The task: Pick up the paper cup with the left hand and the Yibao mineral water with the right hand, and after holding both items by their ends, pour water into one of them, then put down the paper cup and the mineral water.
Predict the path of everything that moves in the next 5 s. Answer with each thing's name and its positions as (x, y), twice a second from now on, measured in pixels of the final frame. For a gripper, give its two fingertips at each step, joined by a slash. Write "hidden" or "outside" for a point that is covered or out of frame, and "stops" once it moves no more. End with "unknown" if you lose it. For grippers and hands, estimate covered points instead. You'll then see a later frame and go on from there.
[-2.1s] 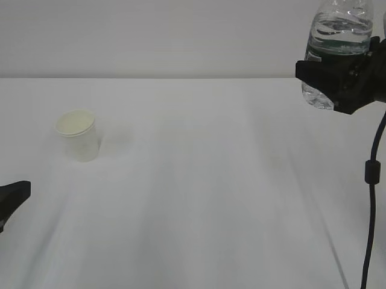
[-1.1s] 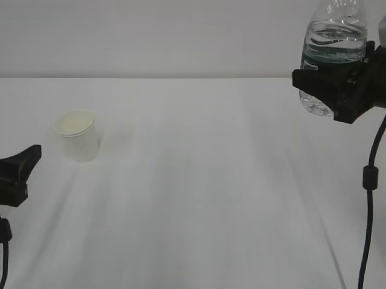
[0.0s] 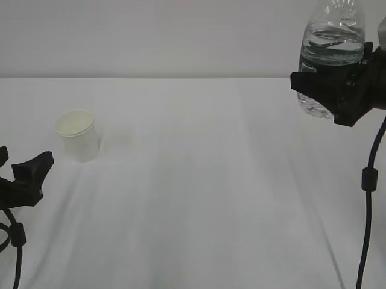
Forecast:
robot's left gripper: (10, 153)/(47, 156) (22, 179)/(56, 184) (43, 172)/(74, 177) (46, 164)/(76, 167) (46, 174)/(75, 177) (57, 156)/(86, 159) (53, 157)/(85, 159) (58, 152)/(89, 155) (62, 142)/(92, 145) (66, 141)/(95, 143) (63, 134)/(92, 135)

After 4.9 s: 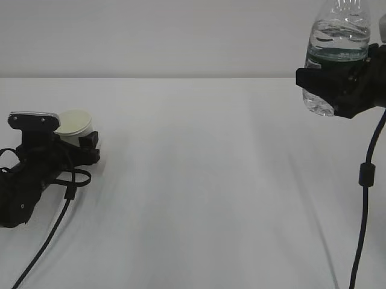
white paper cup: (76, 135) (69, 134) (70, 133) (71, 132) (79, 132) (85, 123) (107, 124) (125, 127) (134, 134) (150, 139) (175, 139)
clear water bottle with green label: (337, 55) (336, 55) (335, 57) (335, 58) (334, 59) (334, 60) (333, 61) (332, 63) (330, 67) (327, 72) (327, 73)
robot's left gripper: (65, 134)/(94, 136) (60, 139)/(89, 141) (66, 129)/(93, 130) (67, 129)/(93, 130) (79, 128)/(100, 131) (88, 117)/(108, 121) (116, 110)/(133, 118) (141, 124)/(153, 135) (150, 130)/(160, 144) (167, 134)/(175, 151) (196, 139)/(204, 159)
robot's right gripper: (298, 75)/(314, 62) (297, 76)/(313, 63) (297, 78)/(313, 65) (296, 79)/(312, 65) (296, 80)/(312, 66) (296, 80)/(312, 66) (296, 80)/(312, 66) (295, 85)/(310, 70) (293, 91)/(308, 75) (292, 98)/(306, 80) (292, 98)/(305, 81)

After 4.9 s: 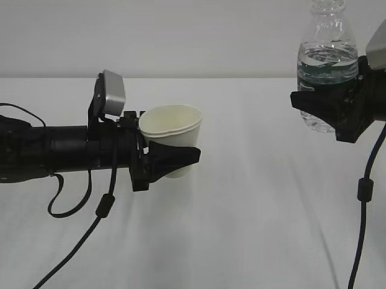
white paper cup: (172, 139) (184, 138) (193, 141) (203, 151) (205, 151) (209, 153) (215, 157) (219, 158) (220, 152) (223, 153) (223, 149)
clear water bottle with green label: (327, 72) (326, 75) (325, 78) (318, 84) (305, 92) (302, 92) (300, 92) (299, 93) (297, 92) (289, 93) (285, 94)
robot's left gripper: (188, 136)/(196, 154) (202, 135)/(211, 153) (212, 140)/(220, 160) (221, 148)/(229, 169) (223, 149)/(230, 170) (223, 149)/(230, 170) (224, 148)/(232, 169) (239, 160)/(246, 184) (235, 148)/(245, 170) (240, 150)/(250, 173) (239, 144)/(250, 166)
robot's right gripper: (292, 98)/(305, 80) (293, 102)/(306, 84) (296, 110)/(308, 90) (297, 114)/(308, 93) (284, 123)/(293, 100) (281, 121)/(290, 97) (285, 124)/(293, 99) (288, 123)/(295, 98) (289, 118)/(295, 92) (286, 119)/(291, 93) (280, 121)/(284, 95)

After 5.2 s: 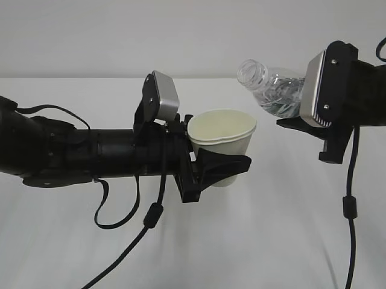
clear water bottle with green label: (284, 95) (286, 96) (287, 97) (289, 99) (287, 100) (286, 97) (284, 94) (285, 92) (286, 91) (288, 89) (288, 88)
robot's right gripper: (279, 122)/(283, 95) (282, 122)/(286, 95) (285, 122)/(288, 95) (288, 121)/(290, 94) (285, 122)/(286, 95) (285, 108)/(286, 81) (287, 110)/(286, 83) (288, 103)/(287, 75) (291, 103)/(289, 76) (296, 102)/(293, 75) (296, 102)/(293, 75)

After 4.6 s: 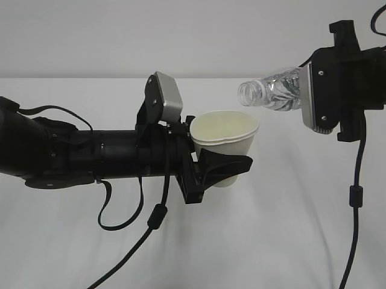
robot's right gripper: (296, 102)/(293, 75) (296, 102)/(293, 75) (296, 103)/(293, 76) (297, 98)/(293, 71) (297, 95)/(293, 68) stops

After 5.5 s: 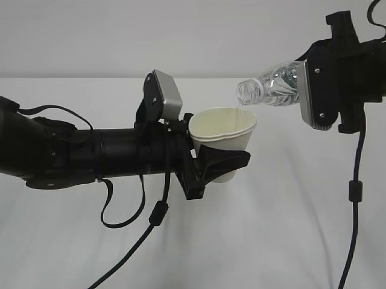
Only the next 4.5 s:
robot's right gripper: (296, 94)/(293, 67) (296, 94)/(293, 67) (296, 94)/(293, 67) (296, 94)/(293, 67) (296, 94)/(293, 67) (296, 93)/(293, 68) (296, 87)/(293, 62) stops

